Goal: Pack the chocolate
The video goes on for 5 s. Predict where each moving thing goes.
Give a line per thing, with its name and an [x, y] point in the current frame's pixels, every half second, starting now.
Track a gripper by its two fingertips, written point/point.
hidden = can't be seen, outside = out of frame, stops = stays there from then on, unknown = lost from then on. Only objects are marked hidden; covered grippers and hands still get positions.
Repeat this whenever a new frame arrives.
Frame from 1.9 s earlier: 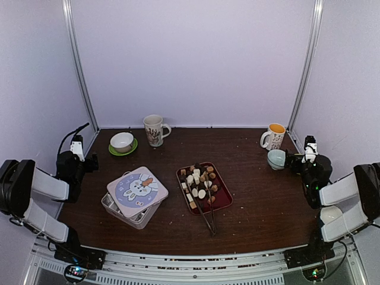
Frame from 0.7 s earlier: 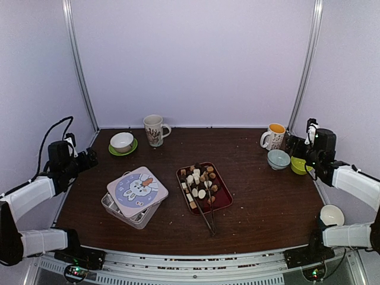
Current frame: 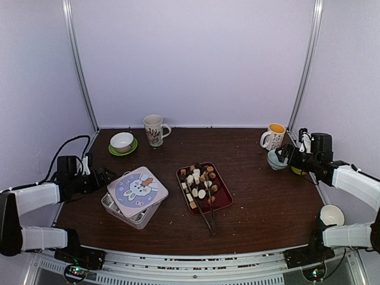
pink bunny tin lid: [138, 191] [142, 192] [156, 198] [156, 198] [156, 198] [156, 197] [162, 194] [180, 183] stops
tin box with white dividers: [132, 201] [136, 203] [150, 208] [150, 208] [150, 208] [151, 208] [156, 204] [173, 194] stops
red tray of chocolates: [204, 188] [204, 188] [204, 188] [204, 188] [204, 188] [204, 188] [208, 187] [221, 181] stops
metal tongs: [204, 203] [204, 203] [204, 203] [204, 203] [204, 203] [204, 203] [209, 201] [224, 194] stops
robot's left gripper: [103, 182]/[116, 175] [119, 191]/[132, 185] [131, 198]/[144, 191] [121, 200]/[135, 192] [112, 211]/[121, 206] [122, 222]/[122, 222] [140, 226]/[140, 226] [166, 217]/[166, 217] [156, 203]/[156, 203] [135, 200]/[141, 197] [144, 187]/[151, 184]
robot's right gripper: [275, 151]/[292, 157] [261, 161]/[277, 166] [237, 183]/[252, 183] [229, 190]/[244, 189] [230, 188]/[246, 187] [230, 188]/[246, 187] [229, 187]/[245, 186] [229, 188]/[245, 187] [229, 189]/[244, 188] [229, 189]/[243, 189] [224, 193]/[238, 192]

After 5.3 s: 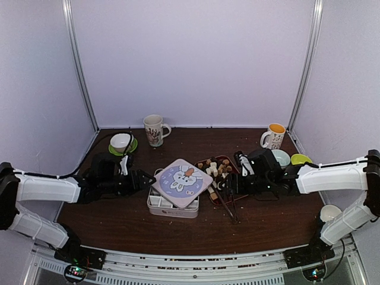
pink bunny tin lid: [181, 183] [182, 182] [182, 182] [181, 182] [180, 182] [175, 182] [174, 181] [172, 179] [165, 170] [149, 153] [108, 151]
robot's left gripper: [146, 184]/[155, 180] [150, 184]/[158, 178] [152, 184]/[159, 178] [152, 185]/[159, 178] [152, 183]/[158, 177] [148, 183]/[154, 176] [148, 182]/[152, 178] [146, 170]/[148, 169] [143, 161]/[144, 160] [129, 134]/[130, 134] [99, 143]/[101, 144]
robot's right gripper: [219, 186]/[232, 186] [207, 186]/[219, 189] [202, 181]/[215, 186] [201, 176]/[216, 180] [198, 179]/[212, 183] [194, 179]/[206, 182] [194, 181]/[205, 184] [192, 175]/[204, 178] [193, 163]/[203, 165] [201, 156]/[213, 157] [208, 159]/[221, 159]

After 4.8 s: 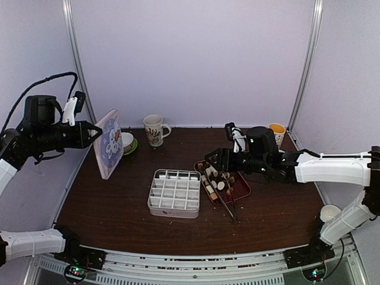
pink bunny tin lid: [109, 144] [106, 166] [117, 182] [119, 188] [120, 192] [120, 192] [120, 192] [123, 192] [127, 191] stops
robot's left gripper: [100, 132]/[102, 132] [113, 159]/[115, 161] [128, 176]/[130, 178] [133, 192]/[138, 195] [143, 205]/[150, 208] [130, 191]/[134, 191] [137, 194]/[137, 194] [147, 195]/[147, 195] [146, 191]/[146, 191] [143, 194]/[149, 194] [148, 197]/[154, 197]
robot's right gripper: [206, 158]/[219, 157] [211, 159]/[225, 159] [215, 160]/[229, 159] [216, 162]/[230, 162] [217, 163]/[231, 163] [217, 164]/[231, 163] [218, 167]/[231, 167] [215, 171]/[230, 171] [214, 177]/[234, 175] [223, 179]/[244, 175] [222, 185]/[242, 180]

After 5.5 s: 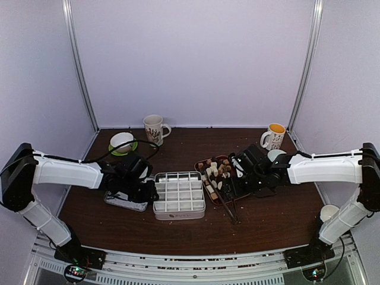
tin box with white dividers: [179, 195] [176, 192] [175, 180] [170, 178] [169, 175] [171, 178] [174, 183] [176, 185] stops
red tray of chocolates: [223, 180] [223, 180] [223, 180] [223, 180] [223, 180] [225, 184] [228, 188] stops
metal tongs: [225, 194] [225, 194] [225, 194] [225, 194] [225, 194] [226, 197] [227, 203] [226, 205] [225, 205] [223, 205] [220, 205]
robot's left gripper: [155, 198]/[158, 198] [151, 195]/[153, 195] [151, 187]/[152, 187] [145, 183]/[146, 183] [142, 179]/[143, 179] [147, 180]/[147, 180] [150, 183]/[151, 183] [153, 185]/[153, 185] [155, 186]/[155, 186] [156, 187]/[159, 187] [156, 183]/[162, 183]
robot's right gripper: [222, 191]/[241, 185] [219, 203]/[238, 196] [224, 199]/[243, 192] [241, 181]/[254, 180] [244, 189]/[251, 188] [249, 193]/[250, 193] [251, 203]/[253, 203] [250, 199]/[258, 200] [244, 200]/[251, 200] [239, 202]/[246, 202] [241, 198]/[251, 198]

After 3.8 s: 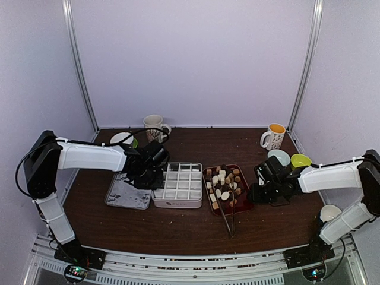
metal tongs: [226, 205] [224, 205] [222, 205] [220, 205] [220, 205] [220, 205] [219, 205] [218, 204] [217, 204] [218, 203] [224, 198]
robot's left gripper: [155, 185]/[155, 185] [155, 186]/[156, 186] [156, 186]/[161, 186] [152, 175]/[159, 175] [130, 164]/[139, 164] [102, 160]/[124, 162] [97, 158]/[120, 164] [93, 156]/[116, 161] [91, 158]/[114, 162] stops
robot's right gripper: [247, 197]/[255, 197] [241, 201]/[247, 201] [240, 202]/[249, 202] [240, 198]/[251, 198] [230, 201]/[241, 201] [218, 211]/[232, 210] [221, 216]/[234, 215] [222, 211]/[227, 211] [220, 209]/[226, 209] [223, 208]/[226, 208] [231, 203]/[232, 203]

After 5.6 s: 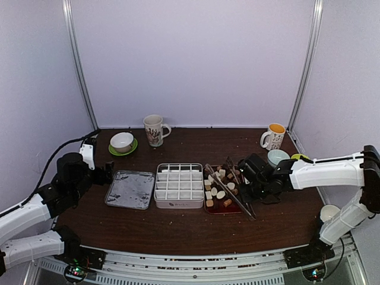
metal tongs: [234, 189] [235, 192] [235, 193] [235, 193] [232, 193] [234, 187] [238, 187] [247, 193] [248, 197] [248, 201] [244, 198]
robot's left gripper: [90, 159]/[113, 163] [90, 159]/[113, 163] [90, 161]/[113, 166] [90, 161]/[113, 165] [89, 161]/[112, 165] [88, 160]/[111, 165] [84, 158]/[107, 161] [77, 157]/[100, 157] [78, 153]/[100, 155] [80, 150]/[101, 153] [82, 149]/[102, 152]
robot's right gripper: [244, 193]/[244, 192] [241, 192]/[249, 188] [234, 197]/[252, 189] [231, 203]/[246, 197] [232, 203]/[243, 198] [233, 195]/[242, 190] [239, 195]/[248, 190] [247, 201]/[255, 197] [249, 204]/[256, 199] [249, 208]/[256, 203] [244, 206]/[251, 201]

